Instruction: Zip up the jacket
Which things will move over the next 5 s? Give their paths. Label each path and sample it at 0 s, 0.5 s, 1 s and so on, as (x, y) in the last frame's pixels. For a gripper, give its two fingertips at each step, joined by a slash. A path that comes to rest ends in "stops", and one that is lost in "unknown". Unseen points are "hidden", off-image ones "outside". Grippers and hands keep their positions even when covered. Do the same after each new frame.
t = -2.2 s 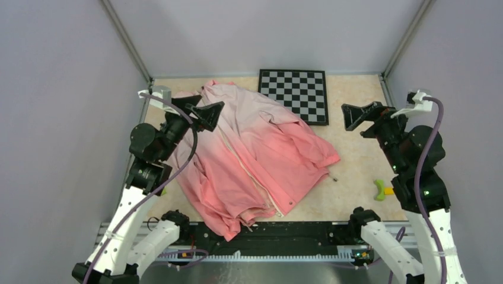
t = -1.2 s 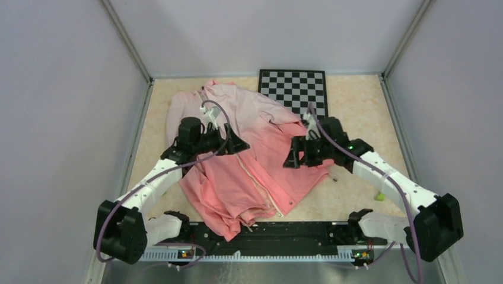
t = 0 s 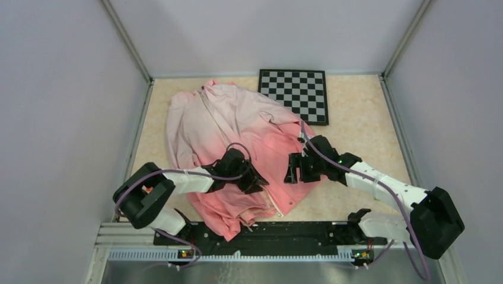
robot's left gripper: (263, 188)/(268, 183) (273, 180)/(273, 180) (275, 176)/(278, 174) (261, 190)/(267, 183) (265, 197)/(270, 191) (267, 192)/(270, 189) (272, 187)/(272, 187) (277, 178)/(277, 178) stops
robot's right gripper: (285, 181)/(299, 180) (283, 188)/(295, 186) (280, 190)/(290, 186) (281, 189)/(291, 185) (282, 188)/(292, 184) (283, 188)/(293, 184) (281, 188)/(291, 184) (279, 190)/(287, 185) (278, 189)/(289, 184) (270, 189)/(284, 184) (271, 186)/(278, 183)

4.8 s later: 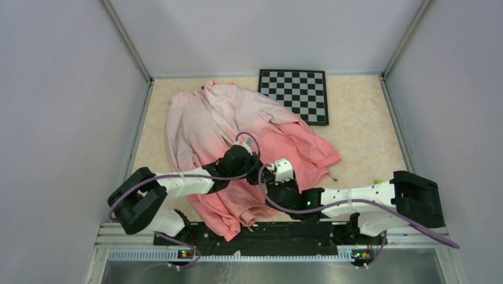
robot's left gripper: (276, 177)/(276, 177) (275, 177)/(275, 177) (273, 177)/(279, 174) (264, 185)/(275, 185) (275, 191)/(279, 191) (279, 188)/(281, 188) (272, 189)/(280, 189) (258, 204)/(266, 199) (259, 207)/(268, 198) (261, 209)/(264, 207) (263, 206)/(264, 205)
robot's right gripper: (271, 187)/(283, 183) (274, 185)/(275, 185) (276, 180)/(276, 180) (278, 175)/(278, 175) (274, 177)/(274, 177) (273, 178)/(273, 178) (275, 176)/(275, 176) (283, 172)/(283, 172) stops

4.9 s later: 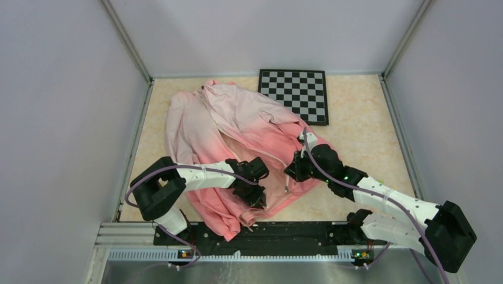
robot's left gripper: (263, 207)/(264, 206) (262, 203)/(264, 200) (264, 200)/(264, 200) (261, 191)/(261, 191) (261, 192)/(275, 183) (258, 204)/(267, 195) (259, 200)/(261, 198) (258, 192)/(258, 192) (258, 187)/(258, 187) stops
robot's right gripper: (285, 170)/(285, 170) (284, 171)/(285, 171) (284, 171)/(284, 171) (283, 176)/(283, 176) (282, 175)/(282, 175) (283, 172)/(284, 172) (283, 172)/(284, 172) (279, 175)/(279, 175) (276, 173)/(276, 173) (270, 178)/(270, 178) (270, 179)/(270, 179)

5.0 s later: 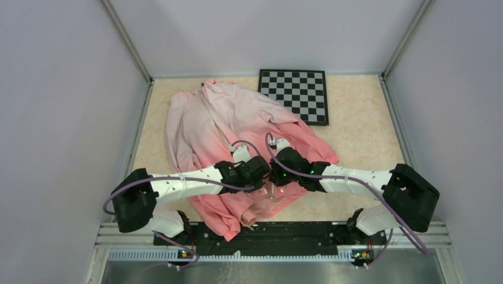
robot's right gripper: (270, 179)/(270, 179) (270, 178)/(270, 178) (270, 178)/(270, 178) (270, 178)/(270, 177) (270, 178)/(270, 178) (269, 178)/(269, 178) (269, 177)/(270, 177) (268, 175)/(269, 175) (264, 173)/(264, 173) (262, 173)/(262, 173) (260, 173)/(260, 173)

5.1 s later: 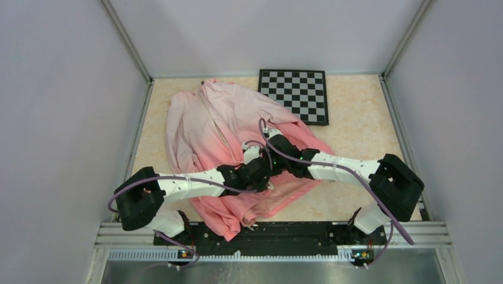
robot's left gripper: (265, 186)/(265, 186) (265, 184)/(265, 184) (267, 185)/(267, 185) (263, 181)/(277, 181) (266, 191)/(277, 197) (266, 191)/(276, 201) (257, 180)/(266, 179) (259, 177)/(264, 170) (262, 169)/(266, 163) stops
robot's right gripper: (260, 171)/(260, 171) (262, 170)/(262, 170) (262, 169)/(263, 169) (261, 170)/(262, 170) (266, 170)/(266, 170) (264, 170)/(264, 170) (263, 173)/(263, 173) (264, 175)/(264, 175) (264, 175)/(264, 175) (264, 175)/(264, 175) (261, 180)/(272, 178)

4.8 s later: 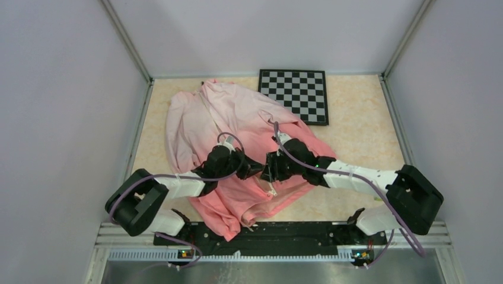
robot's right gripper: (260, 178)/(268, 175) (268, 192)/(278, 192) (269, 198)/(275, 197) (268, 200)/(273, 198) (269, 197)/(273, 196) (267, 197)/(271, 196) (270, 196)/(271, 196) (279, 197)/(279, 197) (273, 198)/(278, 196) (268, 204)/(271, 202) (270, 200)/(272, 199)

